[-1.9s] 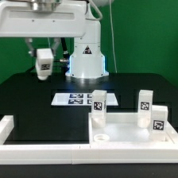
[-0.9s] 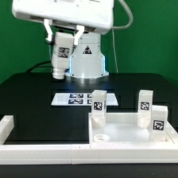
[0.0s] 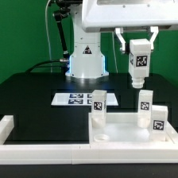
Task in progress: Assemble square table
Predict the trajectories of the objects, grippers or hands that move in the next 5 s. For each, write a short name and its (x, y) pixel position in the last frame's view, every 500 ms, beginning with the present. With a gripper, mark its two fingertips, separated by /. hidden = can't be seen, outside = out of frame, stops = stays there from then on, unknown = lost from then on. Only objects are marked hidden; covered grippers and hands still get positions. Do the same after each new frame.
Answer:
white table leg: (140, 63) (118, 76) (95, 93) (97, 102) (99, 111) (102, 120) (100, 123) stops
white square tabletop: (130, 131) (130, 131) (130, 131) (129, 130) (129, 130) (129, 130) (124, 129) stops
white table leg: (99, 109) (99, 109) (99, 109) (99, 109) (99, 109) (99, 108) (93, 109) stops
white table leg: (145, 109) (145, 109) (145, 109) (145, 109) (145, 109) (145, 108) (138, 108) stops
white table leg: (159, 124) (159, 124) (159, 124) (158, 123) (158, 123) (157, 123) (154, 122) stops
gripper: (129, 52)/(144, 52) (108, 67)/(123, 67) (87, 83)/(101, 83) (89, 100)/(103, 101) (97, 106)/(112, 106) (94, 112)/(108, 112) (89, 114)/(108, 116) (83, 114)/(115, 116) (87, 112)/(120, 112) (87, 116)/(119, 114) (87, 117)/(108, 116)

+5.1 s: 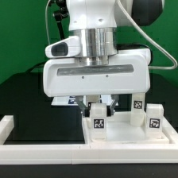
white table leg: (99, 123) (100, 122) (102, 122) (103, 123) stops
white square tabletop: (124, 129) (127, 129) (130, 130) stops
white table leg: (93, 109) (96, 109) (99, 109) (100, 109) (100, 109) (100, 109) (100, 109) hidden (100, 109) stops
white table leg: (138, 108) (141, 108) (145, 108) stops
white table leg: (154, 122) (157, 122) (159, 122) stops
gripper: (87, 117)/(108, 116) (92, 116)/(105, 117) (103, 114)/(107, 119) (99, 117)/(115, 123) (91, 119)/(119, 122) (96, 120)/(115, 121) (102, 118)/(110, 122) (109, 120)/(107, 125) (99, 118)/(113, 126) (91, 121)/(121, 125) (89, 121)/(116, 122)

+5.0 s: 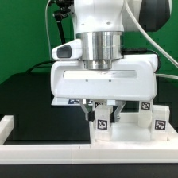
white table leg: (100, 109) (100, 109) (100, 109) (100, 109) (100, 109) (100, 109) (99, 109) (100, 108) (100, 106) (101, 104) (99, 109)
white table leg: (146, 109) (146, 109) (146, 109) (146, 109) (146, 109) (145, 109) (144, 109) (145, 108) (146, 106) (147, 104) (145, 109)
gripper: (89, 121)/(116, 122) (95, 120)/(105, 123) (100, 117)/(100, 123) (103, 118)/(104, 126) (98, 118)/(120, 126) (83, 120)/(116, 122) (93, 121)/(106, 123) (95, 121)/(104, 124) (102, 119)/(100, 125) (103, 119)/(98, 124) (105, 117)/(95, 127)

